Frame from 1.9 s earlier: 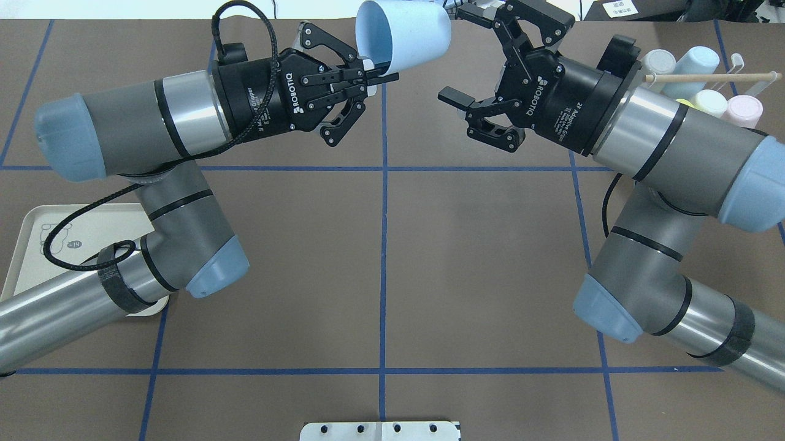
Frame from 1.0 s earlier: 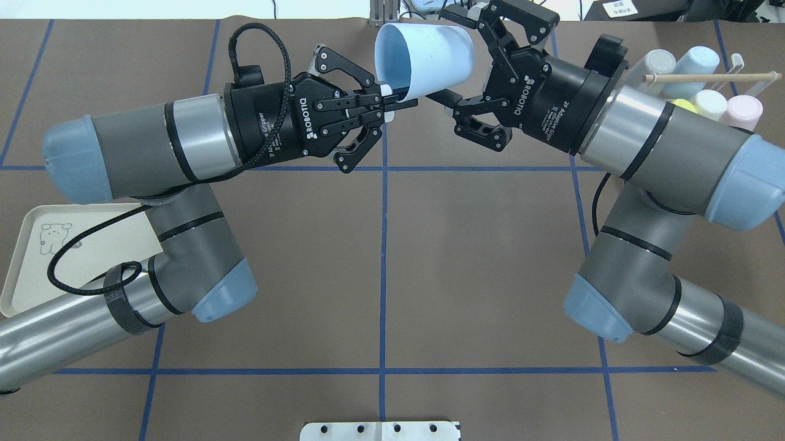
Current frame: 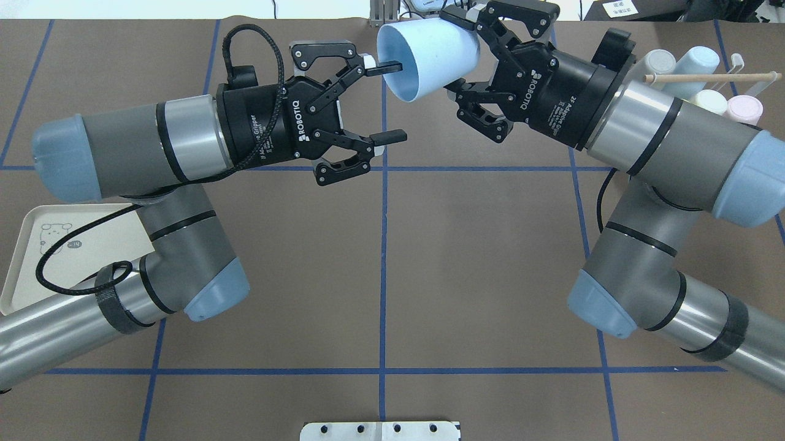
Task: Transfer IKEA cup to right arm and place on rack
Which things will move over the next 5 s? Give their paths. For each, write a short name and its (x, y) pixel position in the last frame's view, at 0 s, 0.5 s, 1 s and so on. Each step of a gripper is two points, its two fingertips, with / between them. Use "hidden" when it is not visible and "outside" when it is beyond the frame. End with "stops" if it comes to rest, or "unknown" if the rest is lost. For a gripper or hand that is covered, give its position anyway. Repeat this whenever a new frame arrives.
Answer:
light blue cup: (428, 59) (533, 35) (629, 15) (692, 9) (726, 16) (742, 31) (753, 43) (754, 47) (735, 63) (724, 72) (724, 72)
robot's left gripper: (372, 133)/(368, 62) (254, 115)/(262, 61) (147, 90)/(173, 62) (35, 65)/(80, 59) outside outside outside outside outside outside outside
robot's right gripper: (465, 2)/(452, 56) outside/(555, 35) outside outside outside (733, 4)/(767, 8) (742, 19)/(776, 23) (745, 24)/(779, 28) (740, 26)/(784, 32) outside outside

